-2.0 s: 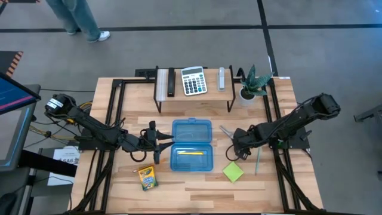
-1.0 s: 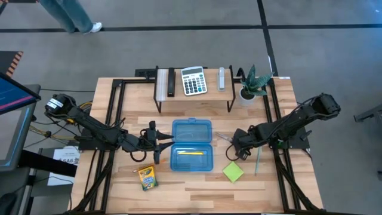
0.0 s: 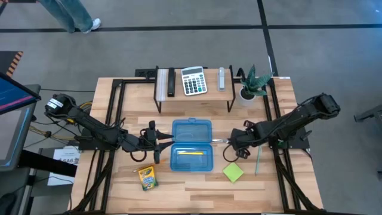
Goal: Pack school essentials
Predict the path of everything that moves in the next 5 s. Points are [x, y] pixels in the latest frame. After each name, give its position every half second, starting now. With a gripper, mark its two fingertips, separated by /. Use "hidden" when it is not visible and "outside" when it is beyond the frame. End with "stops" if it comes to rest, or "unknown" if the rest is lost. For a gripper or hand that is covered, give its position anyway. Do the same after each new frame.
red and black scissors: [232, 142] [232, 142] [232, 141] [233, 139] [228, 141] [222, 142] [217, 144] [204, 152] [197, 158] stops
robot's right gripper: [239, 142]/[240, 140] [240, 146]/[241, 136] [241, 144]/[242, 138] [245, 141]/[245, 139] [248, 138]/[248, 138] [244, 139]/[244, 139] [224, 148]/[224, 148] [208, 159]/[208, 159] [205, 155]/[205, 151] [210, 156]/[210, 148] [242, 153]/[244, 147]

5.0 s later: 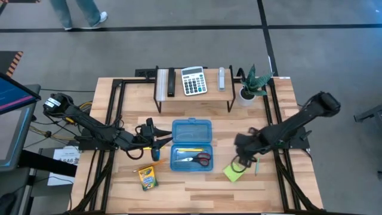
teal pencil: [258, 158] hidden hidden [253, 159] [248, 153] [245, 152] [242, 151] [240, 149] [241, 148] [241, 147] [238, 148]
robot's right gripper: [242, 153]/[244, 147] [256, 158]/[260, 152] [257, 162]/[262, 157] [255, 161]/[258, 156] [253, 156]/[253, 156] [248, 152]/[248, 152] [240, 147]/[240, 147] [227, 139]/[229, 134] [226, 140]/[228, 135] [227, 137]/[227, 137] [227, 135]/[227, 135]

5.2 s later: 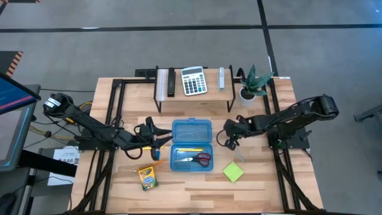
teal pencil: [235, 149] [232, 152] [229, 155] [230, 155] [231, 152] [233, 146] [235, 150] [236, 156] stops
robot's right gripper: [226, 134]/[226, 134] [220, 141]/[222, 137] [215, 143]/[216, 138] [214, 146]/[216, 141] [219, 142]/[219, 142] [221, 141]/[221, 141] [223, 140]/[223, 140] [228, 150]/[229, 147] [226, 155]/[226, 150] [219, 154]/[219, 148] [221, 154]/[221, 150]

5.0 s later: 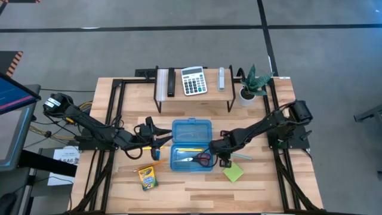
teal pencil: [236, 155] [236, 153] [233, 150] [234, 148] hidden [234, 149] [234, 149] [234, 149] [233, 145] [231, 144] [227, 148]
robot's left gripper: [172, 131]/[173, 136] [172, 131]/[173, 136] [172, 131]/[173, 136] [172, 131]/[173, 136] [172, 132]/[173, 137] [182, 137]/[183, 142] [206, 143]/[206, 148] [216, 146]/[216, 150] [216, 146]/[216, 150] [215, 145]/[215, 150] [207, 142]/[208, 147]
robot's right gripper: [221, 154]/[221, 150] [221, 149]/[221, 149] [220, 147]/[220, 147] [223, 144]/[223, 144] [238, 149]/[238, 148] [253, 155]/[253, 149] [252, 155]/[253, 150] [251, 153]/[251, 152] [248, 149]/[248, 149] [248, 150]/[248, 150] [243, 155]/[243, 155]

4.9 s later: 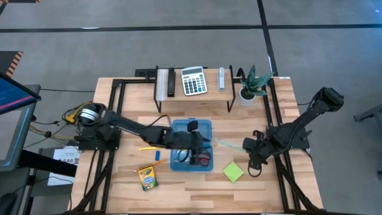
teal pencil: [231, 145] [210, 155] [194, 155] [191, 152] stops
yellow pen: [152, 148] hidden [152, 148] [152, 148] [152, 148] [152, 148] [151, 147] [150, 146] [148, 145] [140, 143] [135, 141]
robot's left gripper: [210, 142]/[210, 147] [186, 147]/[186, 153] [177, 144]/[178, 149] [177, 143]/[178, 149] [165, 139]/[166, 143] [159, 138]/[162, 145] [158, 141]/[160, 148] [158, 143]/[159, 146] [157, 143]/[157, 143] [160, 140]/[160, 140] [157, 138]/[157, 138]
robot's right gripper: [246, 153]/[246, 153] [225, 159]/[225, 159] [211, 158]/[211, 157] [217, 156]/[217, 150] [226, 153]/[226, 148] stops

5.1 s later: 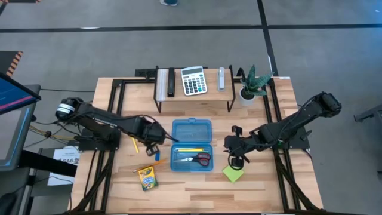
yellow pen: [134, 141] [133, 141] [133, 141] [133, 140] [134, 140] [143, 137] [160, 140] [176, 148] [189, 155] stops
robot's left gripper: [151, 139]/[151, 139] [136, 140]/[137, 140] [132, 138]/[136, 140] [131, 139]/[136, 142] [134, 141]/[134, 141] [147, 136]/[147, 136] [169, 139]/[169, 139] [186, 154]/[186, 154] [179, 149]/[179, 155] [167, 151]/[167, 157] [158, 152]/[159, 157]
robot's right gripper: [224, 152]/[224, 146] [223, 151]/[223, 146] [222, 150]/[222, 145] [222, 150]/[222, 145] [222, 150]/[222, 145] [222, 149]/[222, 144] [221, 146]/[222, 141] stops

